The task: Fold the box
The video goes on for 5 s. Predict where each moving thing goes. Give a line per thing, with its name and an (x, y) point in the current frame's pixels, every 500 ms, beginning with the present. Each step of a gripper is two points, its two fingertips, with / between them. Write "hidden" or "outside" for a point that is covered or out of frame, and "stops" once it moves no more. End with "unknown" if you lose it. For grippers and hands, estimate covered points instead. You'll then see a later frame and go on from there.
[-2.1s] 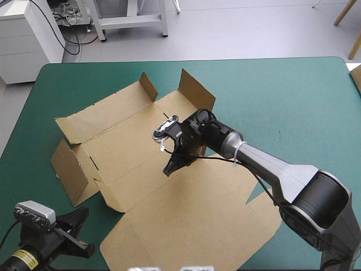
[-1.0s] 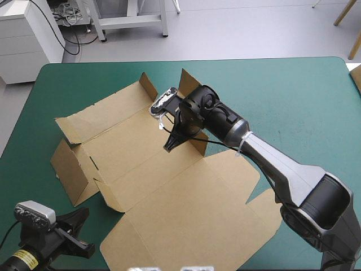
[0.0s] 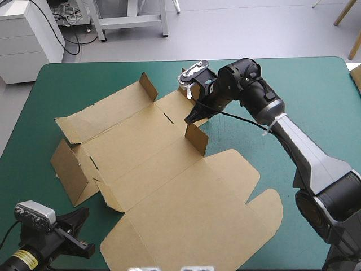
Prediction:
brown cardboard box: (168, 176) (168, 176) (168, 176) (168, 176) (169, 176) (179, 176) (191, 182) (186, 188) stops
right gripper: (199, 119)/(212, 109) (197, 126)/(208, 117) (195, 134)/(204, 126) (192, 141)/(201, 134) (195, 141)/(198, 139) (199, 139)/(201, 137) (202, 136)/(203, 132) (194, 137)/(195, 133) (193, 138)/(194, 134) (201, 126)/(205, 119) (211, 111)/(220, 100)

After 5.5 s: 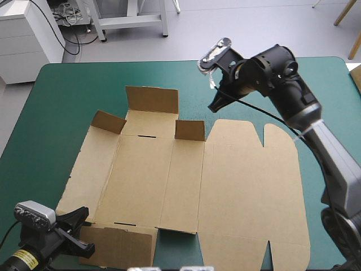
left gripper: (85, 208)/(88, 211) (85, 208)/(88, 211) (84, 208)/(88, 211) (75, 204)/(95, 212) (80, 190)/(99, 198) (88, 165)/(98, 172) (80, 157)/(82, 162) (79, 174)/(81, 178) (90, 182)/(93, 186) (95, 184)/(98, 188) (90, 183)/(91, 187)
right gripper: (221, 96)/(234, 82) (247, 147)/(261, 134) (272, 196)/(288, 185) (279, 204)/(295, 199) stops

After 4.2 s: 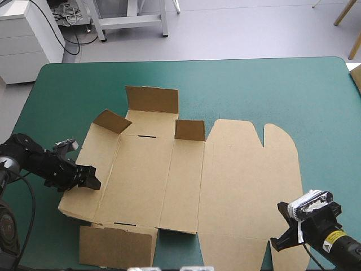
brown cardboard box: (187, 187) (188, 187) (172, 185) (173, 175) (183, 177) (190, 185) (190, 188) stops
left gripper: (96, 183)/(99, 187) (95, 185)/(97, 189) (81, 176)/(79, 180) (93, 142)/(95, 145) (120, 118)/(122, 121) (149, 124)/(150, 128) (151, 136)/(152, 139) (151, 138)/(151, 141) stops
right gripper: (279, 204)/(296, 199) (279, 204)/(296, 199) (279, 204)/(296, 199) (279, 204)/(296, 199) (278, 204)/(294, 199) (278, 204)/(294, 199) (276, 206)/(284, 201) (282, 199)/(295, 192) (286, 183)/(303, 176) (277, 132)/(294, 127) (253, 99)/(264, 94)

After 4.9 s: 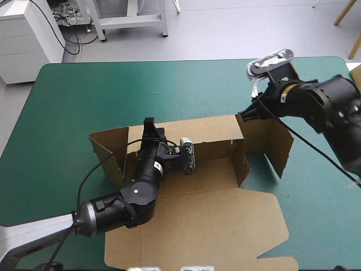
brown cardboard box: (190, 190) (190, 190) (190, 190) (190, 190) (188, 193) (187, 193) (187, 193) (186, 194) (186, 195) (185, 196) (182, 198)
left gripper: (151, 139)/(151, 143) (151, 139)/(151, 143) (151, 139)/(151, 143) (151, 139)/(151, 143) (152, 139)/(152, 143) (152, 139)/(152, 143) (152, 139)/(153, 143) (153, 139)/(153, 143) (153, 139)/(153, 143) (154, 138)/(155, 146) (163, 136)/(163, 152)
right gripper: (254, 100)/(266, 94) (248, 96)/(258, 93) (242, 93)/(251, 93) (245, 114)/(253, 113) (250, 130)/(259, 130) (252, 152)/(262, 155) (244, 170)/(251, 172) (229, 162)/(240, 159) (225, 161)/(240, 156) (229, 162)/(240, 159) (231, 162)/(238, 160)

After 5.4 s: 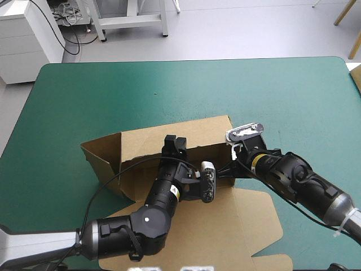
brown cardboard box: (178, 198) (179, 194) (186, 188) (202, 185) (211, 183) (210, 178) (210, 179) (210, 179) (210, 179) (211, 180) (215, 184)
left gripper: (178, 140)/(177, 159) (193, 158)/(190, 175) (152, 116)/(167, 146) (110, 94)/(134, 110) (93, 119)/(113, 130) (87, 177)/(103, 185) (77, 203)/(84, 207) (74, 211)/(78, 214) stops
right gripper: (228, 159)/(234, 158) (227, 155)/(232, 154) (232, 149)/(237, 148) (242, 137)/(247, 136) (247, 123)/(252, 122) (242, 117)/(247, 116) (240, 113)/(248, 111) (244, 101)/(256, 99) (248, 105)/(261, 102) (242, 124)/(255, 121) (243, 127)/(249, 126)

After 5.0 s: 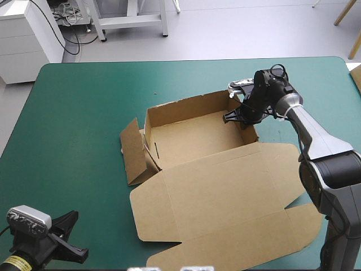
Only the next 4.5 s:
brown cardboard box: (215, 184) (225, 163) (230, 152) (230, 152) (230, 153) (231, 154) (230, 153) (227, 151) (222, 150) (221, 151)
left gripper: (74, 211)/(78, 214) (74, 211)/(78, 214) (74, 210)/(86, 217) (69, 205)/(90, 213) (66, 181)/(90, 187) (66, 147)/(89, 151) (75, 125)/(80, 130) (115, 121)/(116, 124) (138, 115)/(139, 118) (148, 110)/(149, 113)
right gripper: (243, 128)/(249, 126) (261, 108)/(266, 106) (274, 98)/(279, 97) (275, 98)/(280, 97) (274, 98)/(280, 97) (274, 99)/(279, 97) (274, 99)/(279, 97) (272, 98)/(277, 96) (266, 99)/(271, 97) (260, 100)/(265, 99)

